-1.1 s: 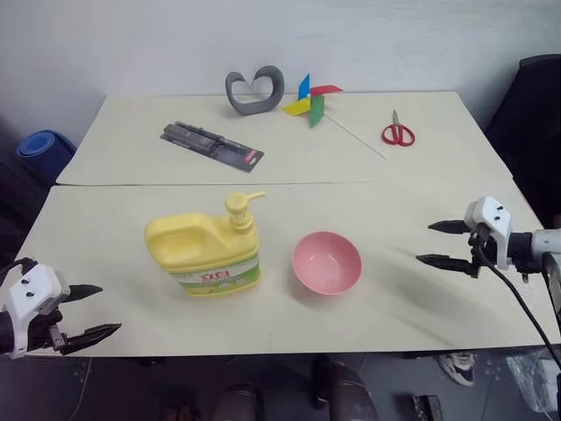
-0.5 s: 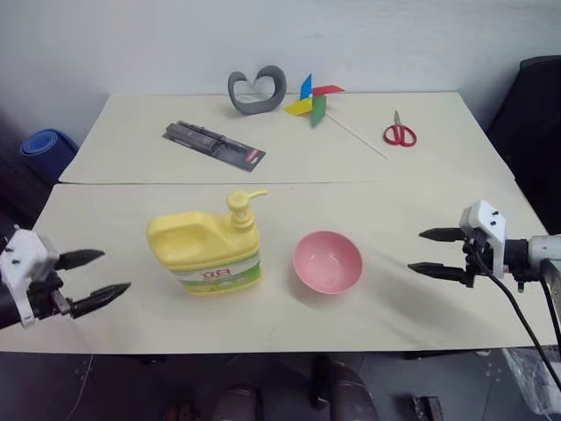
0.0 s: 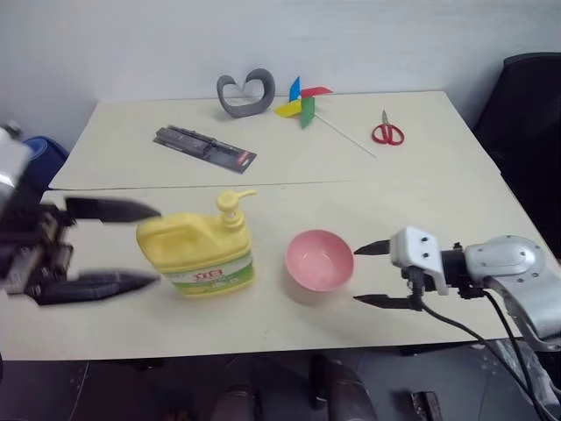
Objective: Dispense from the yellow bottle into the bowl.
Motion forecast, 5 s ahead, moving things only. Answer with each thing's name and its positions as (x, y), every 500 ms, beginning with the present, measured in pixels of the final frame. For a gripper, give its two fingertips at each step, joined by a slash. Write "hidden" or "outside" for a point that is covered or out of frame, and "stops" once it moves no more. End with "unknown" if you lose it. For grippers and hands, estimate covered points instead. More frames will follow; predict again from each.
pink bowl: (319, 261) (310, 260) (312, 256) (315, 251) (278, 180) (258, 177) (264, 186) (259, 185) (255, 184) (250, 186) (250, 187)
left gripper: (162, 215)/(160, 279) (193, 288)/(180, 354) (197, 261)/(189, 325) (201, 228)/(198, 292) (181, 132)/(193, 167) (215, 178)/(215, 183) (220, 188)/(220, 193) (220, 190)/(220, 196) (219, 194)/(219, 200) (218, 197)/(218, 202) (218, 199)/(218, 204)
right gripper: (352, 253)/(352, 297) (322, 267)/(324, 305) (317, 273)/(318, 290) (316, 275)/(312, 282) (291, 203)/(288, 215) (275, 199)/(274, 212) (286, 210)/(287, 222) (284, 210)/(285, 222) (280, 209)/(281, 221) (276, 211)/(277, 223) (274, 212)/(276, 224)

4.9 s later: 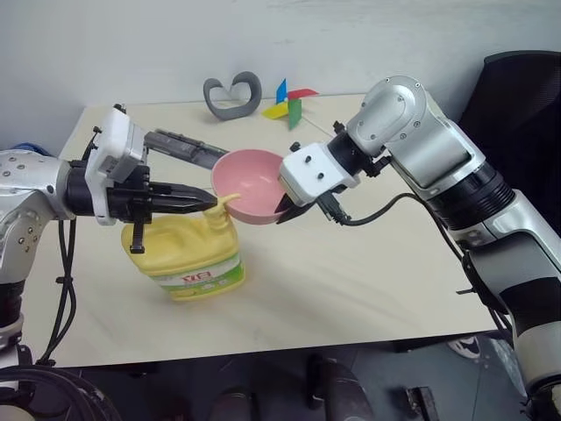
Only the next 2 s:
pink bowl: (249, 187) (252, 189) (280, 203) (308, 217) (333, 225)
left gripper: (217, 198)/(217, 203) (218, 201)/(218, 206) (169, 209)/(172, 233) (121, 217)/(126, 259) (80, 225)/(89, 284)
right gripper: (274, 211)/(276, 224) (274, 215)/(276, 226) (295, 228)/(296, 238) (316, 242)/(316, 249) (335, 250)/(337, 262)

